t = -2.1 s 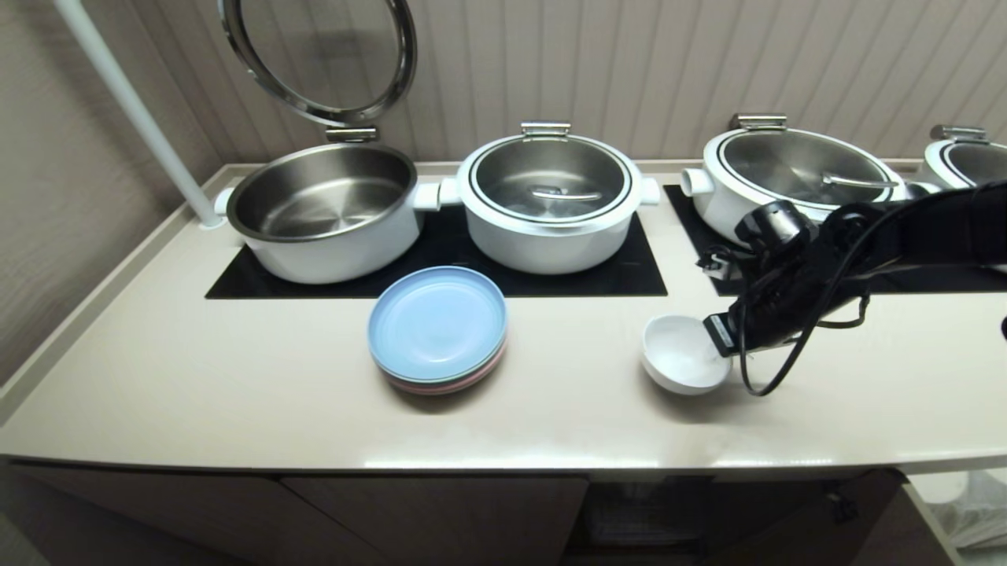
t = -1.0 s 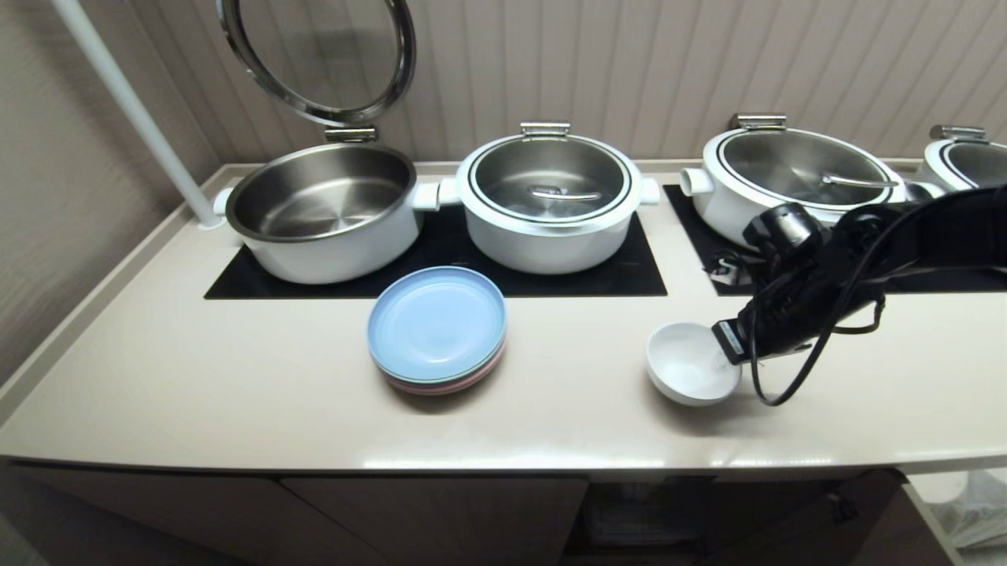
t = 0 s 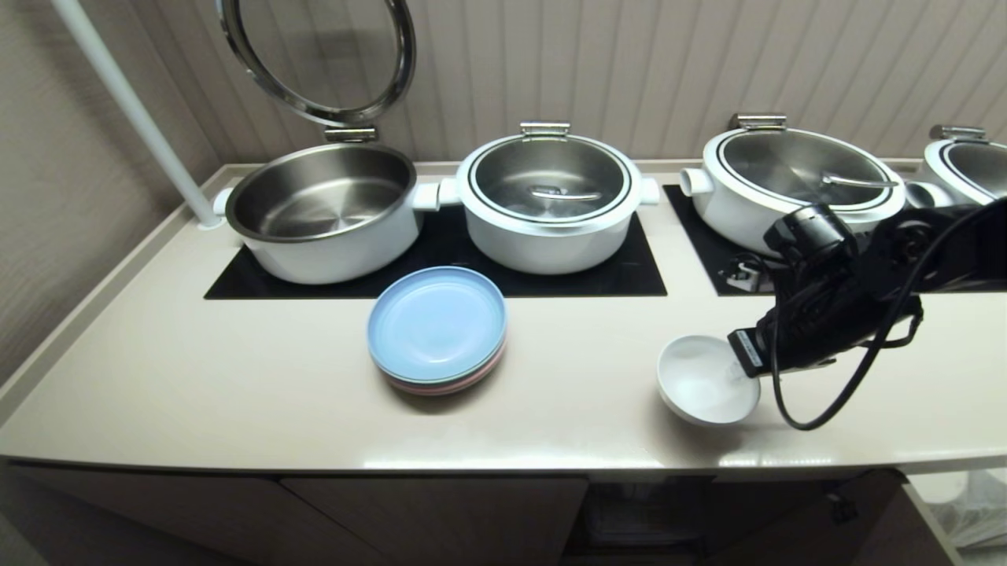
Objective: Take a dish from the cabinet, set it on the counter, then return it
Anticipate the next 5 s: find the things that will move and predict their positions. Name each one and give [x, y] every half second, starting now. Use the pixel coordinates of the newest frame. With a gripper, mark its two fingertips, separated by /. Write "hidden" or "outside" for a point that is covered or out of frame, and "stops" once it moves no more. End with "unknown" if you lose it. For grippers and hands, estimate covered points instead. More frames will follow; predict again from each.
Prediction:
white bowl: [708, 380] [716, 386] [730, 400] [755, 422] [789, 460] [826, 502] [860, 545] [885, 564] hidden hidden hidden
robot's right gripper: [733, 374]/[738, 373] [741, 381]/[747, 380] [756, 393]/[762, 392] [781, 415]/[787, 415] [814, 444]/[821, 443] [856, 487]/[863, 487] [888, 549]/[895, 547] outside outside outside outside

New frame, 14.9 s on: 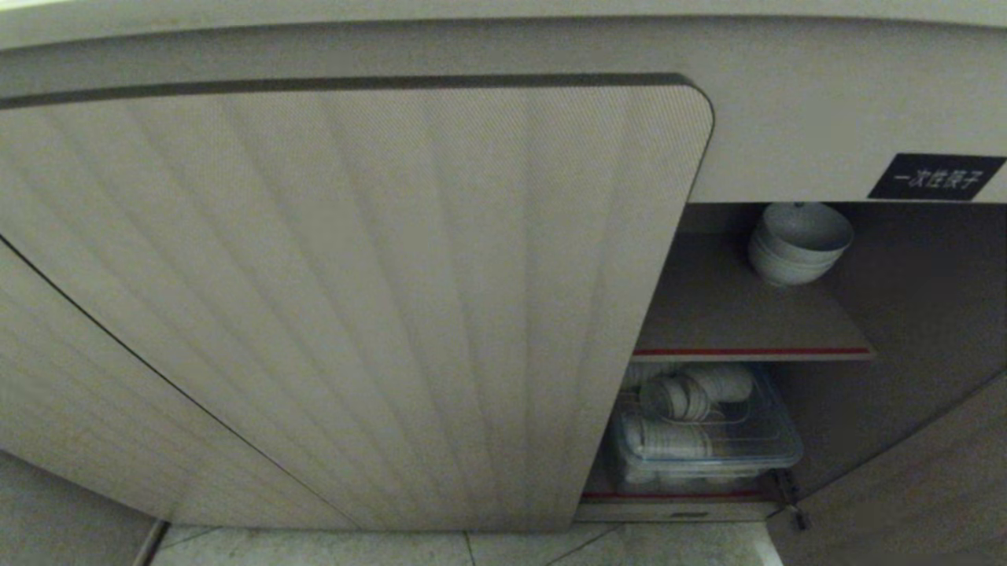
white bowl: hidden hidden hidden hidden hidden hidden hidden hidden [836, 564] [818, 557] [803, 528]
robot's right gripper: outside outside outside outside outside outside outside outside outside [845, 559]/[851, 558] [836, 528]/[843, 529]

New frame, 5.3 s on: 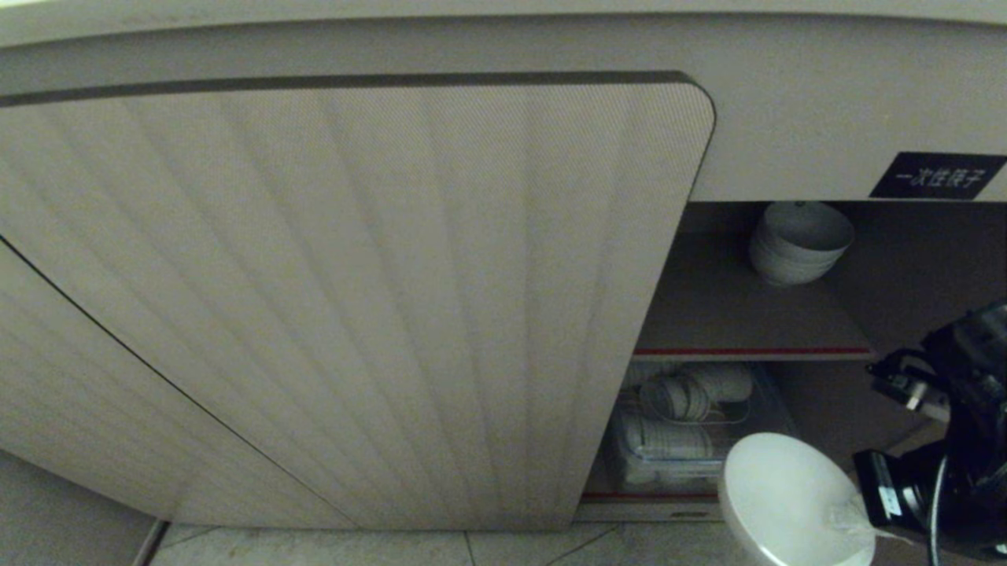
white bowl: [796, 509] [781, 480] [771, 457] [761, 434] [752, 411] [747, 392] [742, 373] [737, 355] [732, 340] [730, 330] [728, 325]
robot's right gripper: [831, 519]/[838, 521] [815, 498]/[823, 501] [800, 476]/[807, 480] [791, 455]/[797, 459] [782, 434]/[789, 438] [775, 415]/[782, 419] [769, 396]/[775, 400] [767, 381]/[774, 386] [762, 365]/[768, 370] [758, 360]/[763, 365] [753, 355]/[758, 360]

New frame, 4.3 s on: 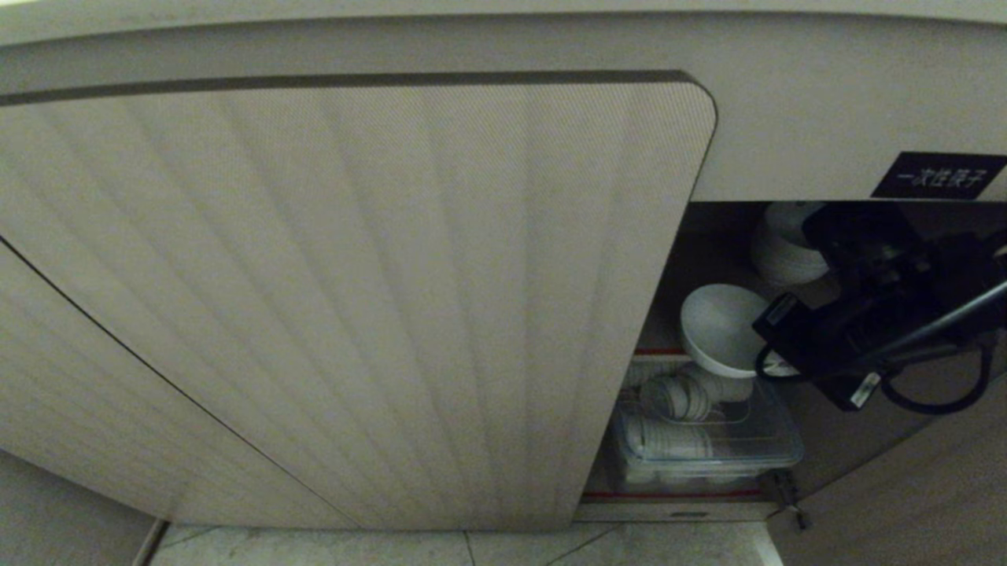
white bowl: [730, 332] [729, 327] [728, 322] [726, 318] [723, 316] [720, 305] [716, 302] [711, 301] stops
robot's right gripper: [760, 361]/[765, 366] [754, 357]/[760, 362] [756, 352]/[761, 358] [751, 349]/[755, 354] [747, 346]/[752, 352] [743, 333]/[746, 338] [741, 334]/[745, 339] [736, 330]/[740, 335] [733, 330]/[737, 335] stops

